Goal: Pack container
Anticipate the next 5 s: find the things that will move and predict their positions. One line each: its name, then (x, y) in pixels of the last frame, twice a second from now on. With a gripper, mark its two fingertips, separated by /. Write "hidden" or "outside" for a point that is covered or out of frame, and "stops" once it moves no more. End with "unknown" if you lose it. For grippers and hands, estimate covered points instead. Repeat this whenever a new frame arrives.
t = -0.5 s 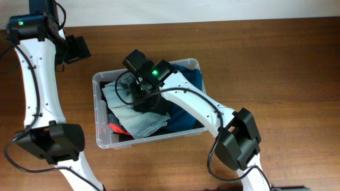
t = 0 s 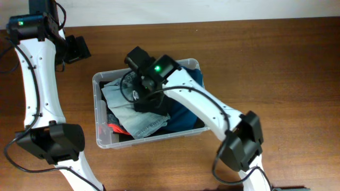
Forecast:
robot's right gripper: (147, 96)/(161, 92) (212, 65)/(246, 66) (252, 83)/(289, 91) (247, 87)/(283, 93) (249, 92)/(286, 96) (263, 105)/(294, 116) (249, 109)/(277, 112) (254, 109)/(282, 113) (251, 109)/(279, 111) (247, 113)/(274, 117) (247, 113)/(274, 117)

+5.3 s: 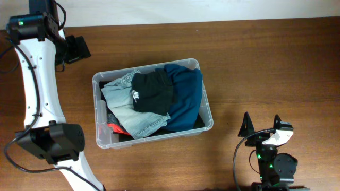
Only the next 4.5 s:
robot's left gripper: (57, 69)/(85, 57) (57, 69)/(85, 58) (74, 57)/(103, 49) (81, 80)/(112, 74) (81, 119)/(110, 112) (85, 124)/(112, 117) (84, 127)/(110, 121) (82, 125)/(111, 122) stops

